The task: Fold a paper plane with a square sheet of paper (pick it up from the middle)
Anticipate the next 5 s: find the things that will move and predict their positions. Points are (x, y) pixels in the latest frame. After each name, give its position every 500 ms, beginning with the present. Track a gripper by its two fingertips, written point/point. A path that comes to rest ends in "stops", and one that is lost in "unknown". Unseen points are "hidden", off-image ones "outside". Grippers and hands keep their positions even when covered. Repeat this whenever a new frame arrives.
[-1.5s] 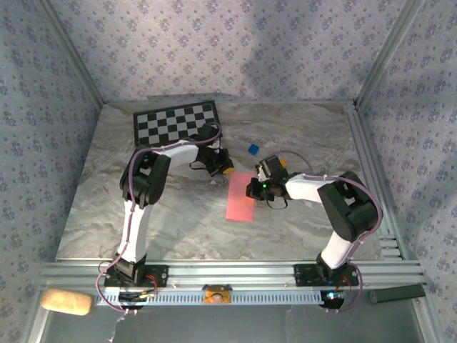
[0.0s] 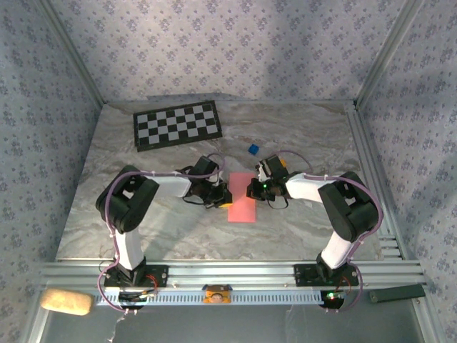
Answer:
robot's left gripper: (231, 204)/(232, 203) (237, 204)/(239, 204) (232, 217)/(233, 217) (225, 226)/(227, 226) (229, 181)/(230, 180) (237, 179)/(238, 179) (232, 184)/(233, 184) stops
robot's right gripper: (249, 195)/(249, 195) (249, 195)/(249, 195) (249, 196)/(249, 196) (249, 195)/(249, 195) (253, 186)/(260, 187) (264, 202)/(269, 204) (256, 211)/(262, 214) (250, 210)/(257, 214) (247, 210)/(253, 214) (244, 201)/(249, 205) (244, 197)/(248, 200)

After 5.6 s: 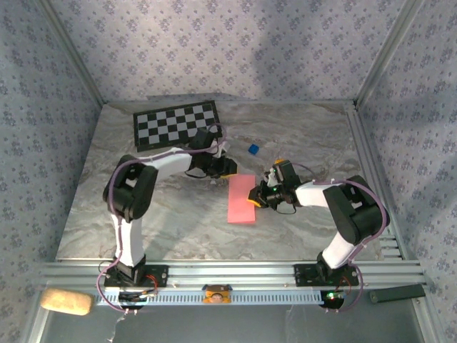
robot's left gripper: (232, 175)/(237, 173) (229, 176)/(235, 177) (223, 178)/(228, 179) (226, 185)/(230, 186) (239, 207)/(240, 208) (242, 209)/(247, 214) (244, 214)/(251, 223) (245, 209)/(252, 219) (247, 211)/(249, 214) (249, 213)/(249, 213) (249, 207)/(249, 207)
robot's right gripper: (248, 199)/(249, 200) (248, 200)/(251, 203) (251, 202)/(252, 203) (247, 199)/(250, 201) (248, 199)/(250, 200) (249, 196)/(250, 197) (250, 196)/(250, 197) (250, 196)/(251, 196) (250, 196)/(251, 197) (251, 194)/(254, 196) (267, 190)/(271, 193)

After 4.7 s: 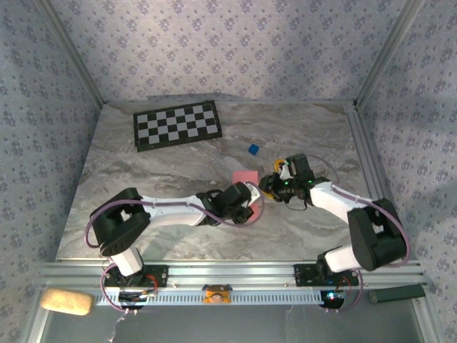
robot's left gripper: (249, 209)/(249, 209) (250, 207)/(250, 207) (250, 206)/(250, 206) (248, 206)/(248, 206) (246, 204)/(246, 204) (246, 204)/(246, 204) (246, 203)/(246, 203) (243, 203)/(243, 203) stops
robot's right gripper: (258, 188)/(263, 192) (266, 197)/(268, 198) (259, 211)/(259, 211) (260, 213)/(260, 213) (258, 211)/(259, 212) stops

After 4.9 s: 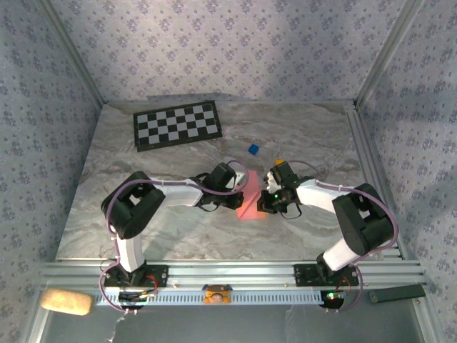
robot's right gripper: (258, 210)/(259, 210) (259, 209)/(259, 209) (259, 209)/(259, 209) (259, 209)/(259, 209) (259, 209)/(259, 209) (259, 209)/(259, 209) (259, 209)/(259, 209) (259, 209)/(259, 209) (258, 208)/(261, 208) (262, 203)/(263, 204) (256, 199)/(256, 199)

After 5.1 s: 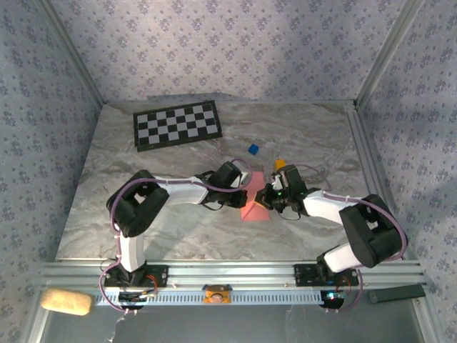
robot's left gripper: (245, 202)/(245, 202) (244, 202)/(244, 202) (244, 202)/(244, 202) (244, 202)/(244, 202) (244, 202)/(244, 202) (244, 202)/(244, 202) (244, 202)/(244, 202) (244, 202)/(244, 202) (244, 202)/(244, 202) (237, 196)/(242, 197) (248, 199)/(248, 199)
robot's right gripper: (255, 200)/(255, 200) (250, 198)/(250, 198) (252, 202)/(252, 202) (254, 196)/(254, 196) (256, 196)/(257, 197) (261, 193)/(261, 193) (268, 190)/(268, 191) (254, 194)/(254, 194) (254, 201)/(254, 201) stops

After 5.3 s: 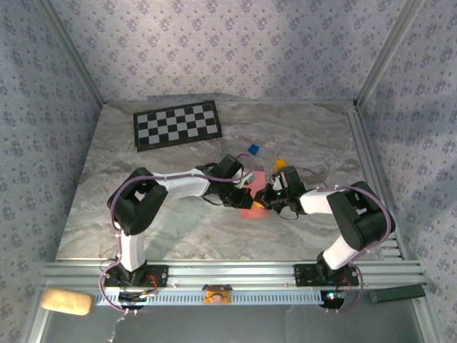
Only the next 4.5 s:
robot's left gripper: (252, 208)/(252, 208) (252, 211)/(253, 211) (249, 215)/(249, 215) (248, 216)/(248, 216) (239, 221)/(239, 221) (250, 205)/(250, 205) (249, 210)/(249, 210) stops
robot's right gripper: (254, 200)/(254, 200) (254, 200)/(254, 200) (254, 200)/(255, 200) (255, 200)/(255, 200) (256, 200)/(256, 200) (257, 200)/(257, 200) (257, 200)/(257, 200) (252, 201)/(252, 201) (261, 196)/(261, 196) (267, 190)/(267, 190)

